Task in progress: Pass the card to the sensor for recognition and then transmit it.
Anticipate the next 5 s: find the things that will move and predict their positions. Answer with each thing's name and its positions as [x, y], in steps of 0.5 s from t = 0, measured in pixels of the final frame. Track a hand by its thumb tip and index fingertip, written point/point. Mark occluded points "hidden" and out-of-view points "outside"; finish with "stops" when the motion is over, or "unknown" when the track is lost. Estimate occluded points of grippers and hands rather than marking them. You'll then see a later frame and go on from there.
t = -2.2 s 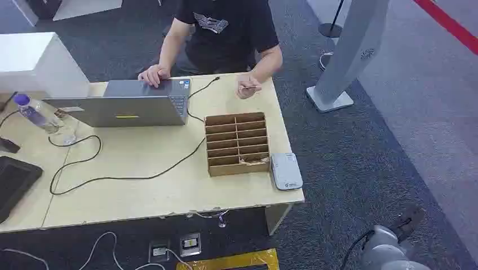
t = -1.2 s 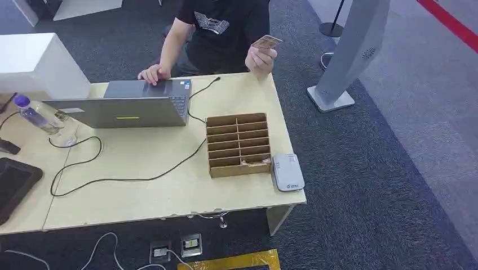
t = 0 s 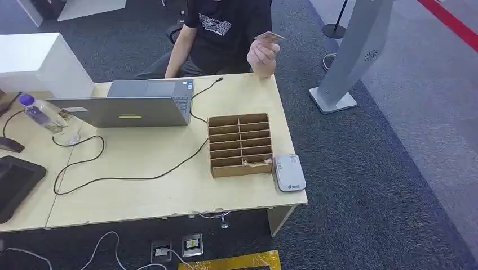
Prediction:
tan printed card: [269, 38] [273, 38] [269, 41] [300, 73] [326, 95] [330, 103] [324, 120] [308, 140] [299, 152] [295, 161] [294, 162]
robot hand: outside outside outside [347, 79]/[336, 50] [333, 100]/[324, 83] [330, 106]/[324, 100] [322, 123]/[318, 117] [307, 144]/[303, 139] [298, 156]/[293, 152] [295, 164]/[291, 160] [294, 165]/[290, 161]
human hand on the right: [258, 43]/[272, 45] [261, 45]/[274, 47] [258, 48]/[269, 49] [291, 74]/[303, 73] [316, 94]/[326, 92] [290, 77]/[297, 75] [231, 53]/[234, 54] [208, 73]/[207, 75] [207, 79]/[205, 82] stops

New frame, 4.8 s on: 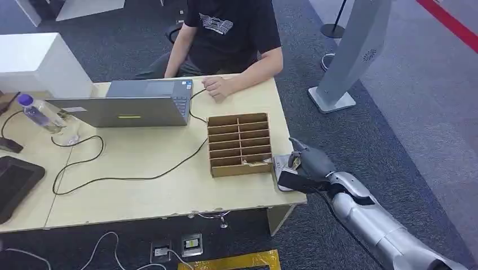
tan printed card: [294, 163] [294, 160] [294, 116] [271, 91] [256, 84] [244, 86] [230, 85] [224, 87] [224, 90] stops
robot hand: [294, 166]/[290, 163] [294, 162]/[290, 157] [293, 119]/[286, 116] [274, 94]/[267, 89] [261, 86]/[255, 81] [251, 92]/[249, 83] [242, 100]/[246, 82] [252, 113]/[257, 86] [274, 129]/[277, 93] [297, 145]/[297, 100] [291, 159]/[290, 114]
human hand on the right: [205, 79]/[203, 83] [204, 80]/[202, 83] [205, 73]/[204, 78] [225, 65]/[235, 88] [235, 68]/[247, 90] [234, 74]/[241, 88] [231, 78]/[234, 86] [226, 83]/[228, 88] [220, 88]/[224, 93] [214, 92]/[220, 98] [215, 93]/[219, 99]

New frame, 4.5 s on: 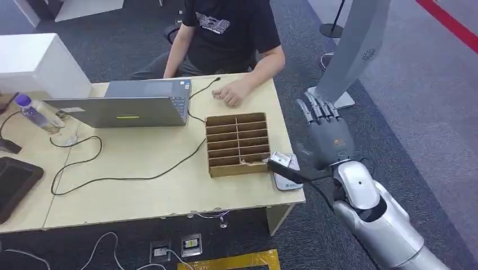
robot hand: [297, 145]/[297, 100] [291, 159]/[290, 114] [285, 173]/[283, 128] [278, 174]/[275, 129] [270, 172]/[266, 128] [259, 179]/[252, 137] [251, 180]/[240, 142] [250, 181]/[240, 145] [252, 180]/[241, 145] stops
human hand on the left: outside outside outside outside outside outside outside outside [146, 58]/[139, 59] [161, 50]/[155, 54] [161, 51]/[155, 54]

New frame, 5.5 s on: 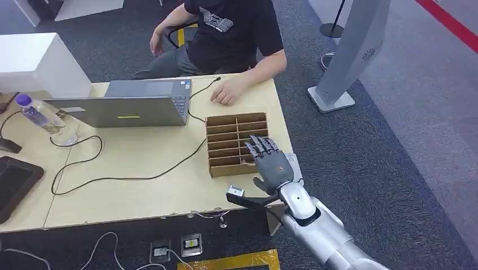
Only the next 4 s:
yellow-green card: [255, 159] [255, 159] [255, 165] [254, 157] [258, 120] hidden hidden hidden [231, 61]
robot hand: [254, 178]/[246, 142] [254, 164]/[250, 154] [254, 169]/[250, 164] [254, 157]/[251, 152] [263, 109]/[259, 103] [266, 85]/[262, 78] [259, 88]/[254, 70] [252, 91]/[247, 62] [247, 92]/[242, 57]
human hand on the right: [214, 94]/[211, 100] [214, 94]/[212, 100] [214, 94]/[211, 101] [214, 94]/[212, 100] [220, 87]/[222, 98] [244, 60]/[260, 90] [242, 59]/[250, 81] [240, 57]/[241, 72] [239, 57]/[235, 67]

